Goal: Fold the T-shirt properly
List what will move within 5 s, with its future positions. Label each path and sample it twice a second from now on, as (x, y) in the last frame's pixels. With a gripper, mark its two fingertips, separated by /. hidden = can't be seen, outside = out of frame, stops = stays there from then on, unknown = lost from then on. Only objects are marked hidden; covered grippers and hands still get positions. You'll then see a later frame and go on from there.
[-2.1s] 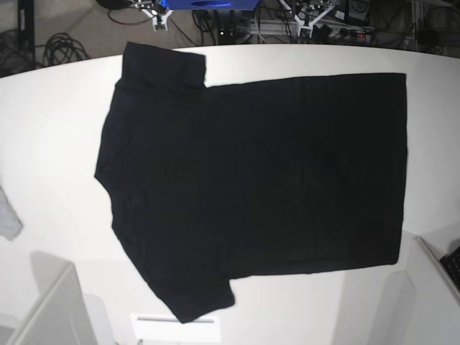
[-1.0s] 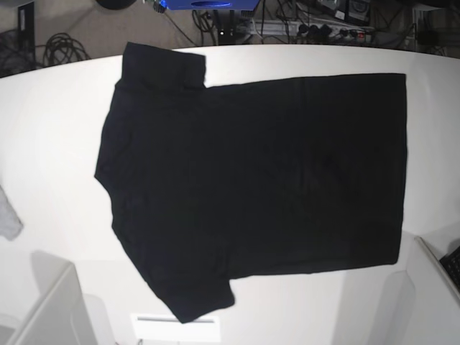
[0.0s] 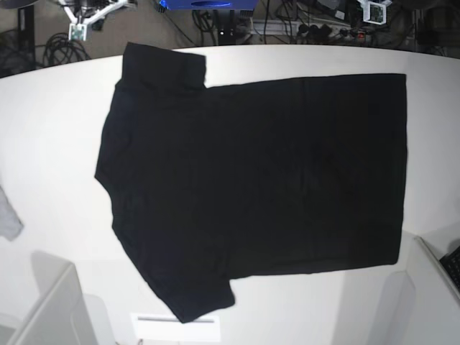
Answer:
black T-shirt: (245, 178) (245, 178) (245, 178) (245, 178) (245, 178) (245, 178) (245, 175) (246, 167) (249, 170) (252, 180) (253, 195)
robot's left gripper: (356, 30)/(356, 30) (365, 65)/(364, 65) (404, 78)/(385, 83) (415, 67)/(398, 73) (412, 61)/(396, 69) (403, 88)/(388, 97) (392, 93)/(392, 93) (397, 85)/(396, 86) (395, 113)/(394, 113) (404, 136)/(404, 136) (406, 146)/(405, 147)
robot's right gripper: (98, 36)/(98, 36) (102, 79)/(102, 79) (133, 96)/(108, 90) (136, 92)/(114, 86) (127, 84)/(126, 84) (127, 84)/(126, 84) (126, 80)/(126, 79) (123, 75)/(122, 75) (120, 119)/(119, 119) (125, 163)/(125, 163) (135, 188)/(134, 187)

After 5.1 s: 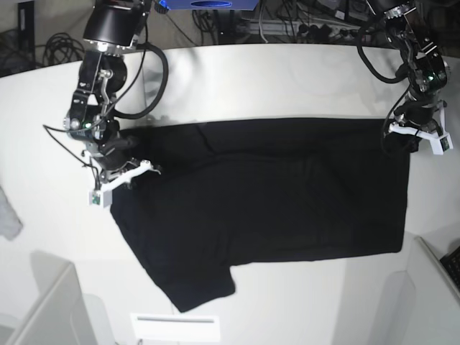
black T-shirt: (254, 198) (254, 201) (253, 200) (253, 200) (252, 199) (252, 199) (252, 199) (252, 199) (249, 184) (244, 165) (244, 146)
robot's left gripper: (407, 152)/(406, 152) (406, 161)/(405, 161) (406, 161)/(403, 163) (427, 174)/(408, 188) (429, 120)/(417, 136) (413, 122)/(399, 137) (411, 134)/(399, 150) (410, 134)/(399, 149) (402, 130)/(402, 131) (403, 106)/(402, 107) (403, 84)/(402, 84)
robot's right gripper: (136, 192)/(135, 192) (135, 199)/(134, 199) (136, 197)/(135, 196) (94, 193)/(79, 180) (100, 151)/(91, 134) (99, 153)/(92, 136) (107, 157)/(100, 141) (106, 158)/(101, 146) (101, 137)/(100, 136) (94, 107)/(93, 106) (92, 85)/(91, 84)

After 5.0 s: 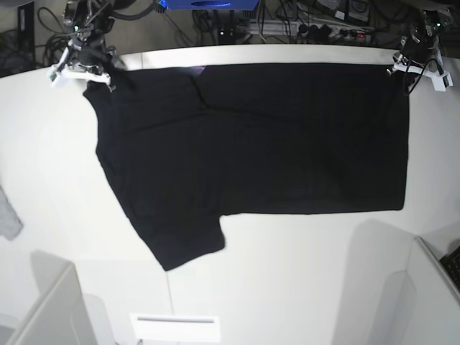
black T-shirt: (244, 146) (241, 135) stops
robot's left gripper: (403, 84)/(402, 84) (402, 79)/(401, 79) (411, 77)/(394, 87) (458, 116)/(440, 128) (459, 147)/(443, 159) outside outside outside/(444, 180) (431, 199)/(411, 208) (406, 203)/(385, 213) (391, 206)/(390, 207)
robot's right gripper: (92, 85)/(91, 84) (85, 76)/(85, 75) (84, 91)/(75, 73) (73, 156)/(61, 140) (102, 219)/(88, 204) (138, 240)/(120, 232) (144, 234)/(124, 230) (141, 232)/(141, 232) stops

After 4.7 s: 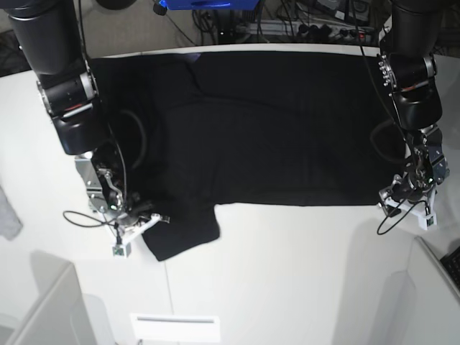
black T-shirt: (241, 135) (241, 135) (240, 135) (239, 134) (239, 134) (237, 124) (236, 118) (238, 110) (239, 104) (240, 101) (240, 97)
robot's left gripper: (405, 203)/(385, 213) (389, 207)/(388, 208) (389, 206)/(388, 206) (390, 202)/(389, 202) (391, 197)/(390, 197) (404, 181)/(403, 181) (404, 164)/(403, 164) (412, 154)/(411, 154) (410, 143)/(409, 143) (407, 123)/(406, 123) (412, 112)/(410, 112)
robot's right gripper: (141, 231)/(141, 231) (141, 231)/(140, 231) (131, 236)/(130, 236) (111, 225)/(111, 225) (110, 212)/(110, 212) (108, 196)/(107, 196) (100, 180)/(100, 180) (93, 158)/(92, 158) (86, 136)/(86, 136) (91, 109)/(90, 109) (91, 95)/(90, 95)

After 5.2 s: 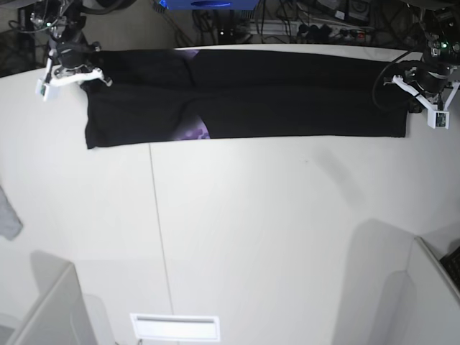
black T-shirt: (241, 96) (241, 96) (241, 96) (241, 108) (240, 124) (239, 136) (239, 136) (239, 136) (241, 135) (251, 133) (258, 131)
robot's left gripper: (411, 111)/(410, 111) (420, 111)/(405, 110) (404, 114)/(404, 114) (390, 116)/(390, 116) (384, 147)/(384, 147) (409, 162)/(409, 162) (427, 133)/(411, 135) (409, 132)/(382, 136) (383, 139)/(380, 140) (402, 132)/(400, 133) (401, 133)/(399, 133)
robot's right gripper: (90, 95)/(89, 94) (91, 97)/(85, 91) (94, 121)/(94, 121) (97, 119)/(97, 119) (93, 153)/(93, 153) (81, 175)/(81, 175) (84, 161)/(84, 161) (92, 153)/(92, 153) (95, 150)/(95, 150) (136, 137)/(136, 137) (135, 138)/(135, 138)

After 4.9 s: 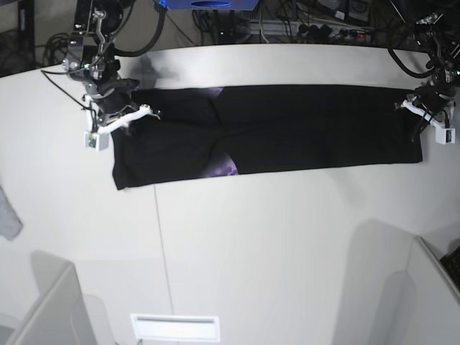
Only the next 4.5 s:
black T-shirt: (262, 131) (243, 132) (234, 132) (230, 132) (225, 133) (224, 133) stops
robot's left gripper: (406, 133)/(405, 133) (364, 137)/(362, 137) (320, 135)/(318, 135) (294, 134)/(291, 134) (275, 142)/(272, 141) (267, 142)/(265, 141) (267, 142)/(264, 141) (250, 143)/(227, 130) (294, 147)/(276, 140) (395, 130)/(395, 130)
robot's right gripper: (135, 139)/(135, 139) (135, 139)/(135, 139) (135, 139)/(135, 139) (135, 139)/(135, 139) (135, 141)/(135, 141) (135, 141)/(135, 141) (135, 141)/(135, 141) (135, 141)/(135, 141) (115, 150)/(115, 150) (117, 170)/(100, 155)

